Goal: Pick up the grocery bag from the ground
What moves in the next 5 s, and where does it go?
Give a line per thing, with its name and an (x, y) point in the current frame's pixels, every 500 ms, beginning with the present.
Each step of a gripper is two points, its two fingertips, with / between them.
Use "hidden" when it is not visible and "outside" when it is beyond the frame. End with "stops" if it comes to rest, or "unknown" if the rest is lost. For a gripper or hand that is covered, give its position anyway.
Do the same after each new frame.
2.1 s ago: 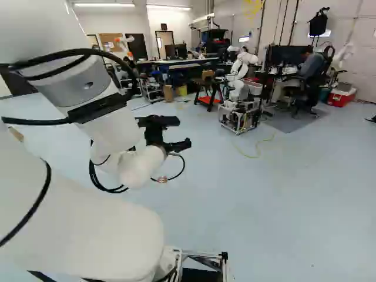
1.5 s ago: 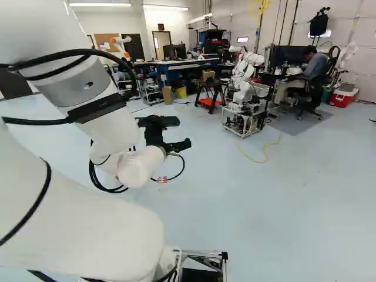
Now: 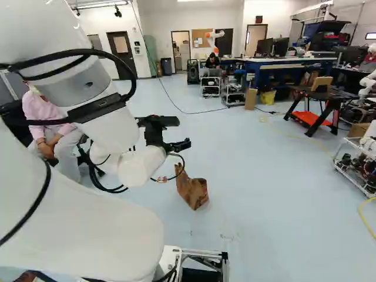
brown paper grocery bag: (192, 189) (193, 208) (194, 214) stops
robot's right gripper: (163, 139)/(189, 140) (163, 139)/(189, 140) (164, 134)/(189, 134) (166, 138)/(190, 139) (173, 147)/(195, 148) (175, 167)/(196, 169) (176, 176)/(197, 178) (177, 186)/(197, 182) (179, 197)/(195, 184) (182, 205)/(194, 190) (183, 211)/(194, 196)

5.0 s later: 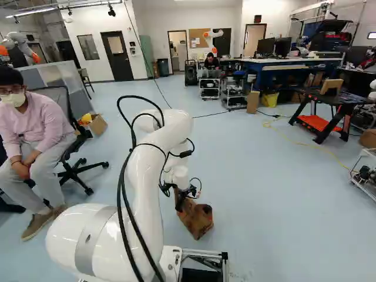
brown paper grocery bag: (194, 214) (194, 214) (194, 215) (193, 215) (191, 213) (190, 209) (190, 201) (191, 190) (191, 179) (191, 170) (190, 165)
robot's right gripper: (183, 211)/(194, 196) (183, 212)/(194, 198) (187, 209)/(191, 203) (189, 206)/(189, 206) (188, 203)/(189, 202) (188, 198)/(188, 197) (187, 190)/(188, 190) (187, 179)/(188, 178) (187, 166)/(187, 166) (186, 158)/(186, 157) (185, 154)/(186, 154)

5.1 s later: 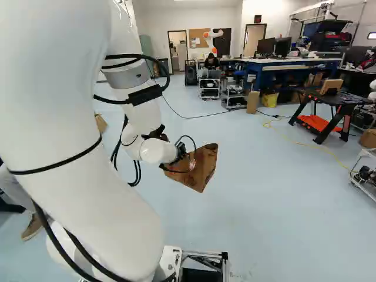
brown paper grocery bag: (190, 164) (190, 164) (189, 162) (187, 159) (184, 155) (181, 152) (179, 149) stops
robot's right gripper: (185, 154)/(186, 154) (185, 154)/(185, 153) (184, 152)/(184, 151) (182, 149)/(183, 148) (180, 145)/(181, 144) (178, 142)/(179, 142) (177, 140)/(178, 140) stops

